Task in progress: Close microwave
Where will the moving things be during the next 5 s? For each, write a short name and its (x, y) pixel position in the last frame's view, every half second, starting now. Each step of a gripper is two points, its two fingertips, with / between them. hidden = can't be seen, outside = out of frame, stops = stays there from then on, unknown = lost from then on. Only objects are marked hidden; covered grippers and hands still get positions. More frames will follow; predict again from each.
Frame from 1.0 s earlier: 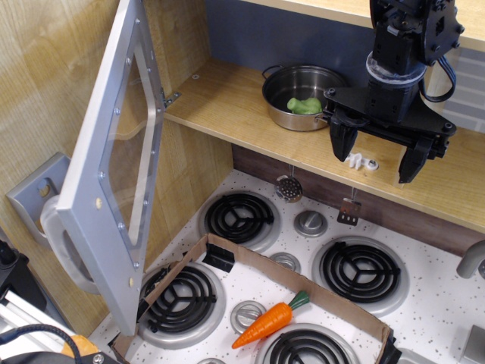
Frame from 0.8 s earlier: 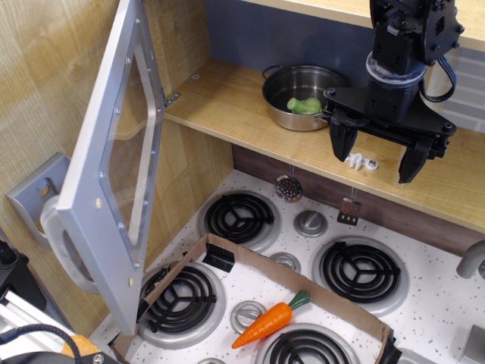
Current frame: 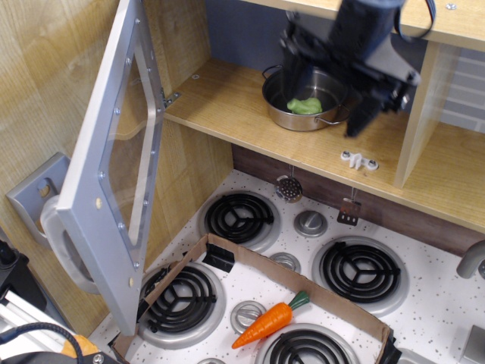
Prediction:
grey microwave door: (124, 150) (124, 150) (124, 150) (125, 150) (135, 148) (211, 127) (253, 106) (266, 93) (277, 83) stops
black gripper: (290, 97)/(351, 136) (184, 46)/(242, 98) (49, 0)/(100, 61) (16, 43)/(55, 105) (10, 93)/(56, 148) (117, 108)/(165, 150) (204, 110)/(257, 143) (247, 90)/(303, 119) (276, 72)/(335, 96) (275, 86)/(336, 112) (272, 100)/(333, 127)

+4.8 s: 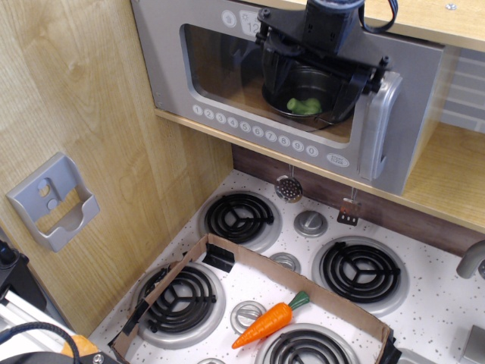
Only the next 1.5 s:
black gripper: (274, 94)/(336, 121) (268, 108)/(328, 136) (264, 117)/(324, 145) (264, 117)/(324, 145)

